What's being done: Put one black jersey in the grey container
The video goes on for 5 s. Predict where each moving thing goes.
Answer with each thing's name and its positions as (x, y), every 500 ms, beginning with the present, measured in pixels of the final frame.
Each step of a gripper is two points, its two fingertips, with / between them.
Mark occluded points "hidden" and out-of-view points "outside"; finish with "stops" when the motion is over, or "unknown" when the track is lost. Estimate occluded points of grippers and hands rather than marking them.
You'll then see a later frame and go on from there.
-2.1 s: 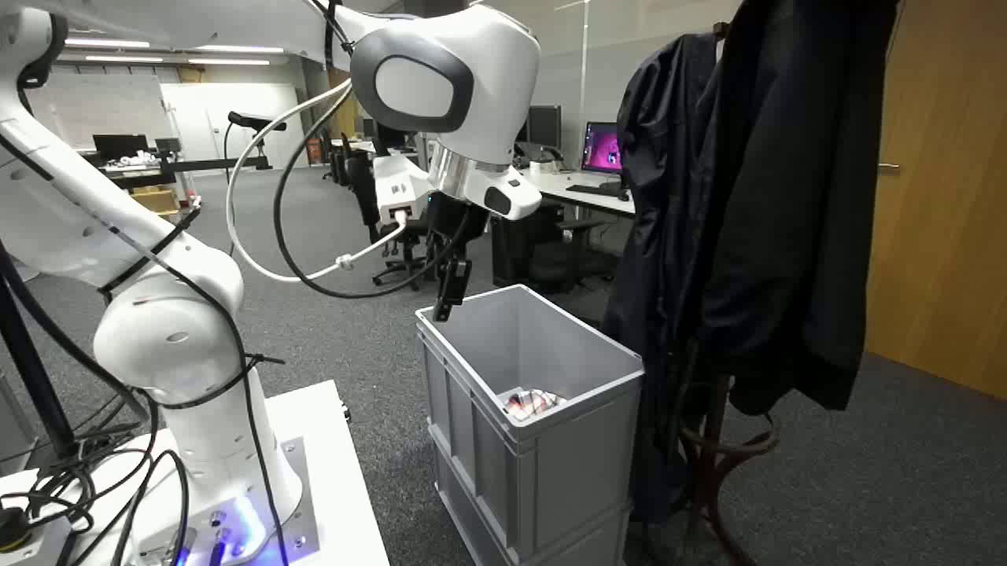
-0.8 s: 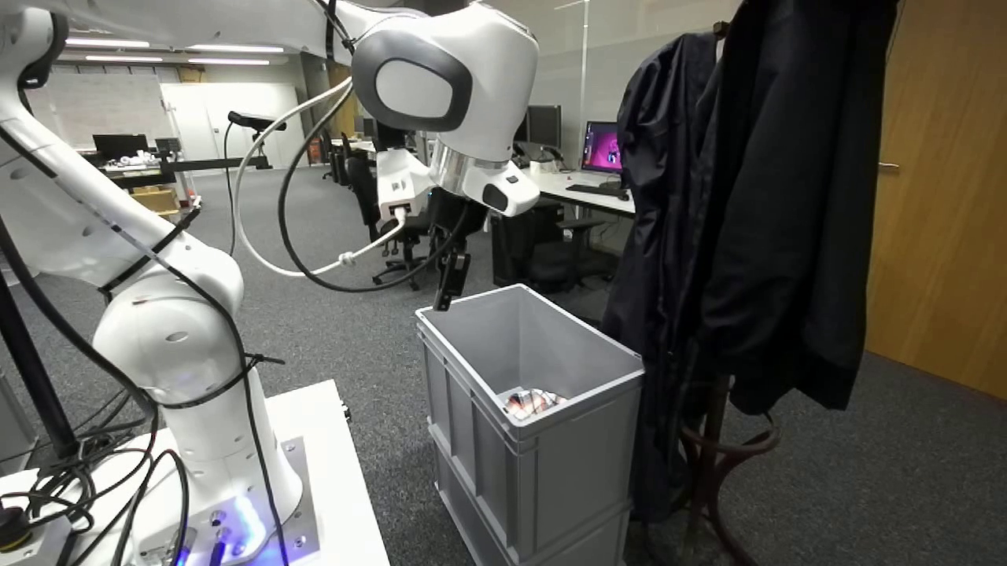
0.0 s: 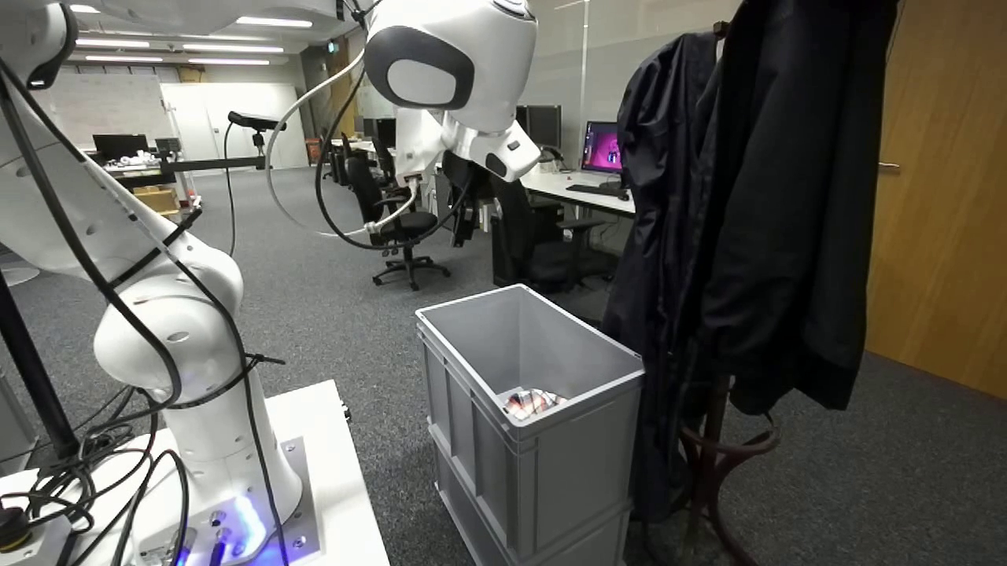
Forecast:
gripper: (457, 247)/(453, 209) (473, 220)/(467, 187) (487, 196)/(479, 167) (507, 167)/(499, 142) (531, 134)/(519, 114) (556, 108)/(542, 90) (579, 92)/(561, 77) (580, 94)/(562, 79) (580, 94)/(562, 79) (597, 86)/(576, 76) (601, 83)/(579, 77)

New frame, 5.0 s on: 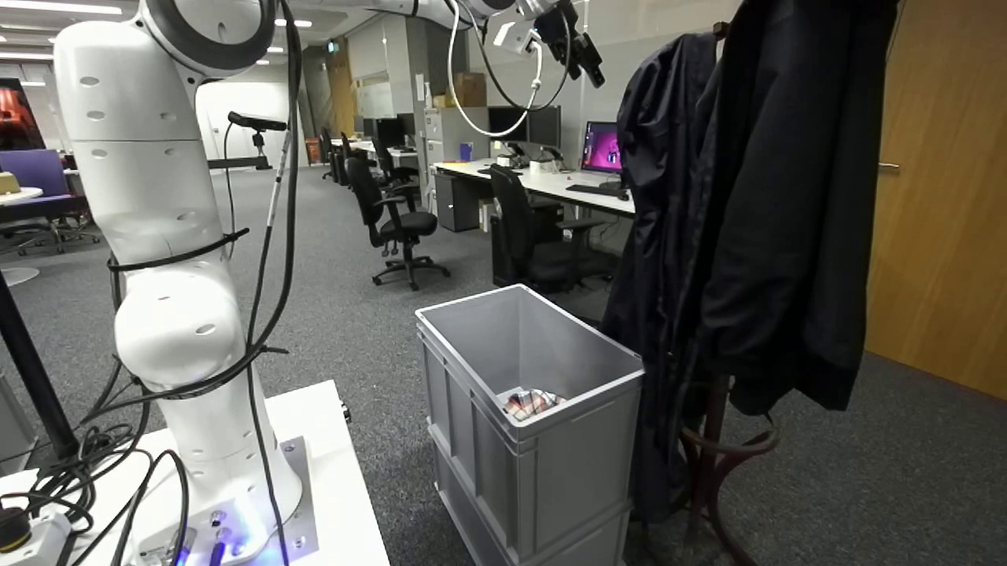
black jersey: (659, 258) (659, 258) (659, 258) (659, 258) (659, 258) (659, 258) (658, 258) (658, 258) (657, 256) (653, 250) (647, 241)
gripper: (601, 83)/(579, 77) (608, 74)/(586, 69) (618, 66)/(596, 62) (626, 66)/(603, 64) (643, 69)/(619, 68) (655, 75)/(632, 74) (656, 80)/(645, 79) (653, 70)/(652, 70) (651, 56)/(651, 56) (648, 42)/(648, 42) (640, 24)/(639, 24)

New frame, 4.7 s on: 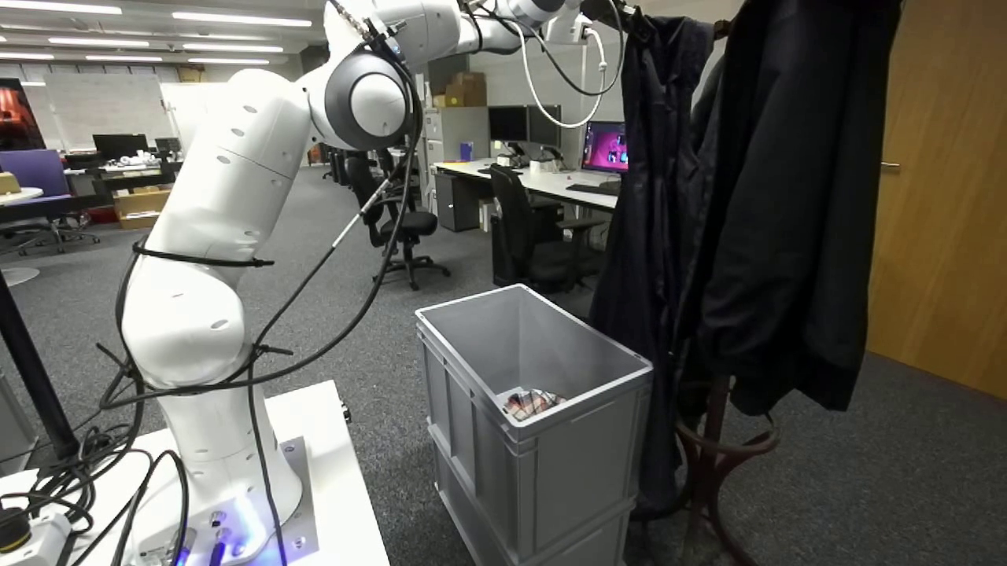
black jersey: (651, 247) (645, 238) (639, 233) (630, 228) (621, 226) (611, 224) (600, 218) (587, 211) (575, 204) (561, 195) (552, 184)
gripper: (646, 36)/(645, 36) (637, 20)/(637, 20) (629, 11)/(629, 11) (619, 7)/(619, 7) (609, 16)/(609, 16) (594, 21)/(594, 21) (579, 29)/(578, 29) (567, 25)/(566, 25) (540, 19)/(540, 19) (512, 16)/(512, 16) (493, 1)/(493, 1)

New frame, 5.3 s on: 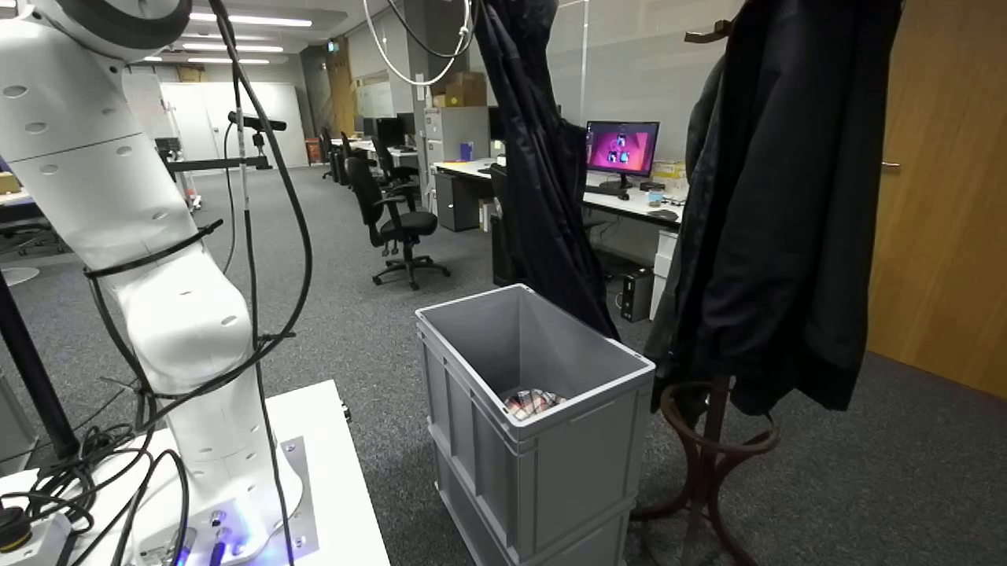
black jersey: (548, 178) (541, 171) (537, 168) (511, 180) (485, 192) (461, 203) (461, 213) (485, 225) (504, 233) (515, 239) (526, 242)

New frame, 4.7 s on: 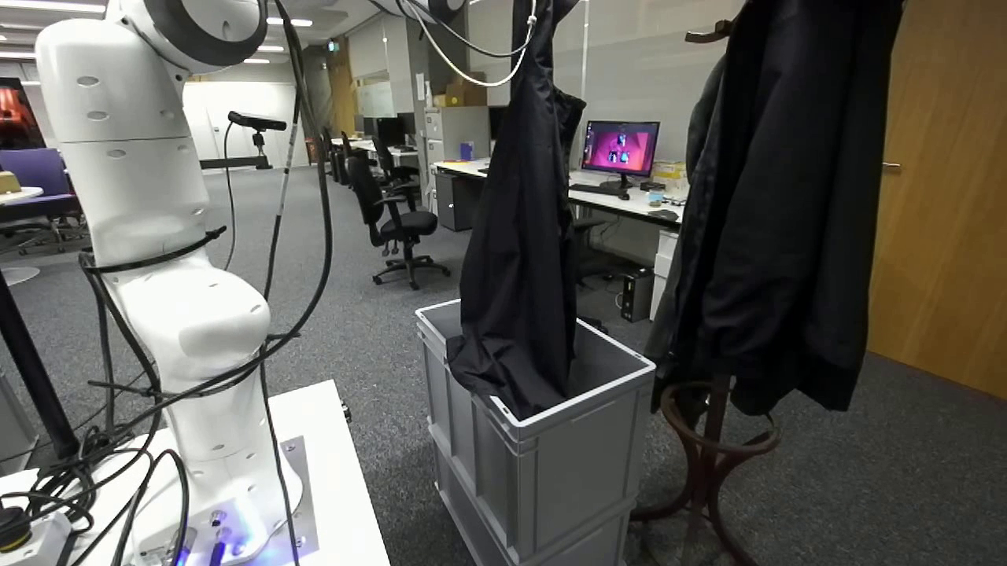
black jersey: (521, 242) (530, 241) (540, 242) (546, 242) (545, 242) (538, 246) (530, 253) (524, 260) (515, 266) (507, 269) (500, 271)
gripper: outside outside outside (555, 2)/(555, 2) (550, 16)/(550, 16) (538, 31)/(538, 31) (530, 46)/(529, 46) (522, 67)/(521, 67) (509, 80)/(509, 80) (497, 91)/(497, 91) (489, 99)/(489, 99)

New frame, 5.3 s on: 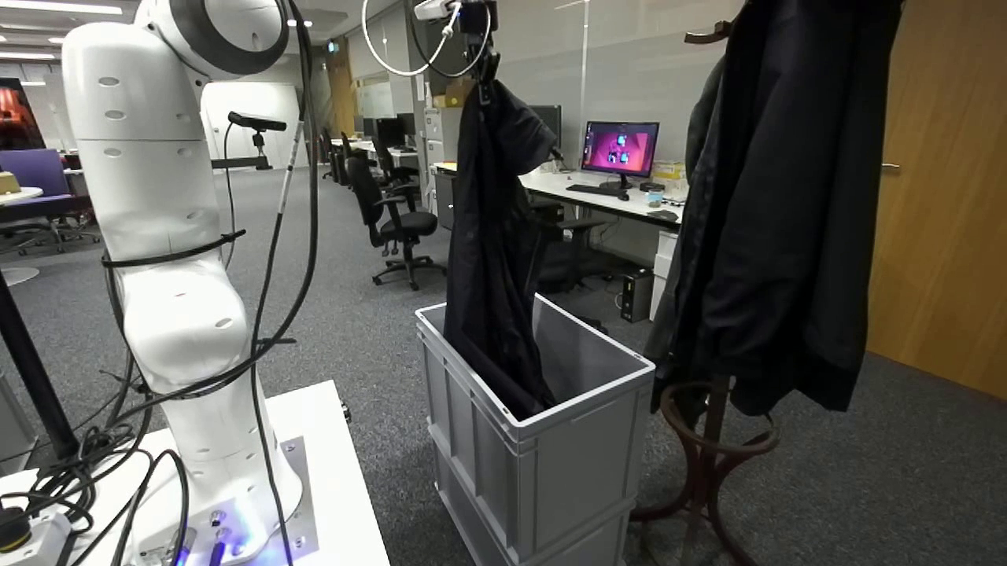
black jersey: (499, 272) (500, 273) (493, 281) (485, 291) (480, 297) (479, 301) (483, 305) (485, 307) (486, 321) (491, 358) (502, 379)
gripper: (486, 104)/(486, 104) (488, 104)/(488, 104) (486, 129)/(486, 129) (484, 161)/(484, 161) (486, 181)/(486, 181) (494, 204)/(493, 204) (512, 213)/(512, 213) (514, 219)/(514, 219) (519, 218)/(508, 215) (527, 204)/(502, 200) (526, 172)/(500, 169)

